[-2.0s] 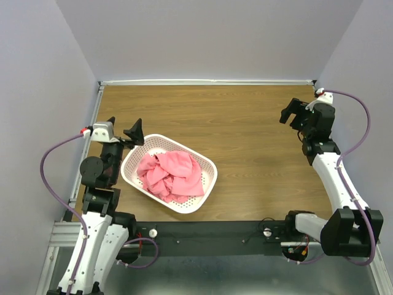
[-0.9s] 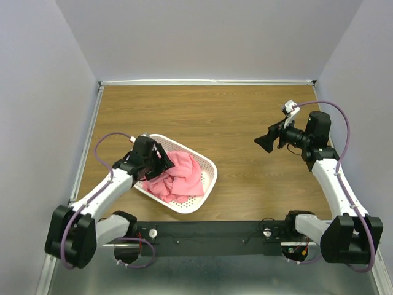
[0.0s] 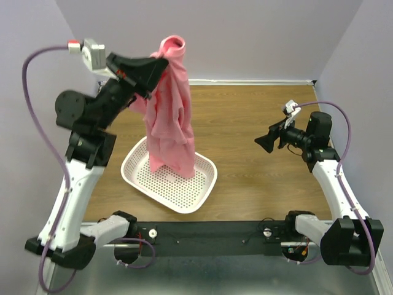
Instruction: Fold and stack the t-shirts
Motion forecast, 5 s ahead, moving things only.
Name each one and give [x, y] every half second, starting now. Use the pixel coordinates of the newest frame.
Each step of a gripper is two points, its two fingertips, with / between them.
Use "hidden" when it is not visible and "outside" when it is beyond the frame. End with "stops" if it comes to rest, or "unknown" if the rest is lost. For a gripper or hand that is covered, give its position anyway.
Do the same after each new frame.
pink t-shirt: [168, 112] [212, 92] [214, 82] [223, 125] [223, 155] stops
white perforated basket: [170, 174] [170, 174] [170, 174] [170, 174] [170, 174] [170, 174] [170, 174] [151, 147] [134, 124] [125, 115] [125, 115]
robot's left gripper: [170, 54]/[170, 54] [218, 1]/[218, 1] outside [233, 74]/[233, 74] [198, 102]/[218, 109] [152, 128]/[174, 127] [119, 136]/[141, 136] [112, 139]/[133, 140] [106, 141]/[127, 139] [118, 136]/[141, 133] [192, 141]/[205, 146]
robot's right gripper: [256, 139]/[269, 127] [256, 138]/[270, 127] [257, 138]/[272, 127] [258, 137]/[272, 126] [258, 137]/[272, 126] [231, 156]/[236, 139] [185, 158]/[192, 143] [174, 141]/[175, 141] [142, 112]/[157, 111] [162, 114]/[171, 108] [224, 133]/[236, 121]

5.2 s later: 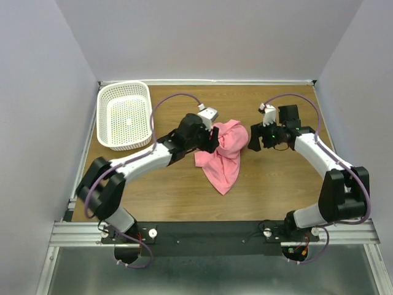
pink t-shirt: [223, 155] [223, 155] [230, 152] [254, 138] [275, 131] [272, 139] [270, 142] [269, 144] [268, 146] [263, 143] [229, 147]
robot's left gripper: [207, 138]/[219, 143] [211, 131]/[218, 135] [209, 129]/[209, 129] [188, 87]/[188, 87] [226, 147]/[236, 157] [237, 128]/[245, 141] [260, 122]/[264, 138] [248, 119]/[253, 132] [258, 127]/[260, 136] [248, 114]/[248, 114] [214, 95]/[214, 95]
robot's right gripper: [247, 146]/[261, 140] [242, 146]/[248, 145] [250, 129]/[250, 129] [287, 89]/[287, 89] [289, 90]/[289, 90] [294, 98]/[294, 98] [290, 101]/[290, 101] [290, 108]/[290, 108] [288, 109]/[288, 109] [300, 100]/[300, 100] [327, 71]/[327, 71]

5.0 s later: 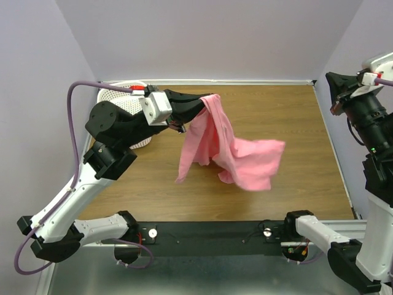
pink t-shirt: [229, 147] [201, 150] [232, 128] [239, 115] [227, 120] [230, 115] [223, 115] [225, 115] [226, 115] [234, 114] [255, 112]
robot's left gripper: [214, 95]/[214, 95] [227, 80]/[227, 80] [242, 57]/[242, 57] [245, 53]/[245, 53] [248, 52]/[248, 52] [242, 50]/[242, 50] [234, 48]/[234, 48] [237, 49]/[237, 49] [237, 48]/[237, 48] [223, 55]/[223, 55] [213, 64]/[213, 64]
robot's right gripper: [327, 71]/[327, 71] [258, 152]/[265, 128] [253, 166]/[257, 144] [250, 161]/[255, 141] [229, 157]/[235, 137] [233, 137]/[247, 121] [225, 160]/[229, 139] [220, 149]/[228, 130] [207, 142]/[214, 130] [232, 123]/[232, 123] [332, 66]/[332, 66]

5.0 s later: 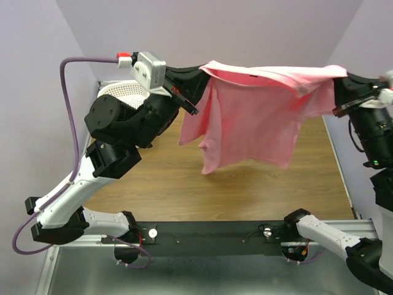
pink t-shirt: [255, 112] [319, 140] [259, 155] [222, 158] [222, 158] [222, 158] [214, 159] [212, 159] [212, 159] [212, 159] [223, 155]
robot's left gripper: [213, 64]/[213, 64] [279, 110]/[279, 110] [192, 137]/[192, 137] [159, 147]/[175, 142] [155, 138]/[171, 137] [153, 144]/[169, 143] stops
robot's right gripper: [333, 65]/[333, 65] outside [227, 95]/[227, 95] [207, 118]/[220, 107] [278, 134]/[293, 132] [271, 138]/[273, 139] [230, 159]/[233, 151] [239, 154]/[245, 149] [234, 153]/[239, 151] [236, 153]/[236, 153] [292, 105]/[302, 102]

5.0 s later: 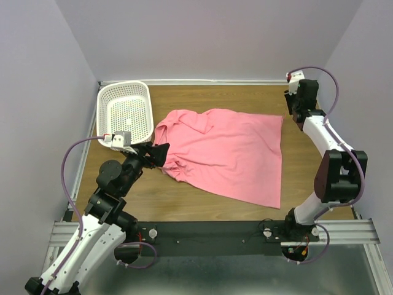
pink t-shirt: [223, 155] [223, 155] [223, 155] [229, 153] [235, 152] stops
robot's left gripper: [152, 142]/[169, 143] [159, 147]/[174, 145] [156, 160]/[169, 152] [157, 160]/[170, 153] [184, 120]/[198, 122] [206, 127]/[214, 135] [208, 122]/[216, 130] [209, 126]/[211, 128] [204, 123]/[204, 123] [201, 116]/[207, 120] [203, 121]/[208, 123]
robot's right gripper: [292, 105]/[302, 102] [259, 150]/[266, 135] [229, 198]/[227, 183] [243, 183]/[243, 183] [272, 181]/[275, 164] [254, 175]/[256, 160] stops

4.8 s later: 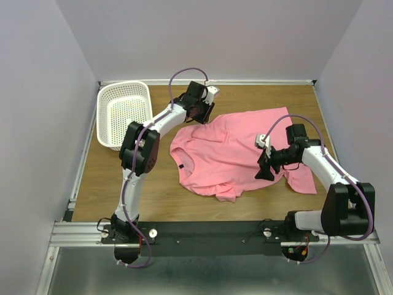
pink t-shirt: [238, 153] [238, 153] [238, 153] [238, 152] [233, 147] [223, 138] [223, 138] [223, 138] [223, 138] [216, 153] [216, 161]
robot's left gripper: [203, 118]/[208, 121] [204, 123]/[208, 125] [204, 124]/[210, 126] [207, 125]/[207, 125] [179, 90]/[179, 90] [169, 83]/[181, 82] [138, 98]/[161, 103] [131, 126]/[154, 130] stops
robot's right gripper: [255, 177]/[258, 162] [255, 177]/[258, 162] [255, 177]/[258, 162] [256, 177]/[258, 162] [256, 177]/[258, 162] [257, 176]/[261, 162] [223, 198]/[218, 182] [198, 181]/[201, 168] [200, 179]/[201, 175] [184, 198]/[184, 195] [198, 188]/[196, 178]

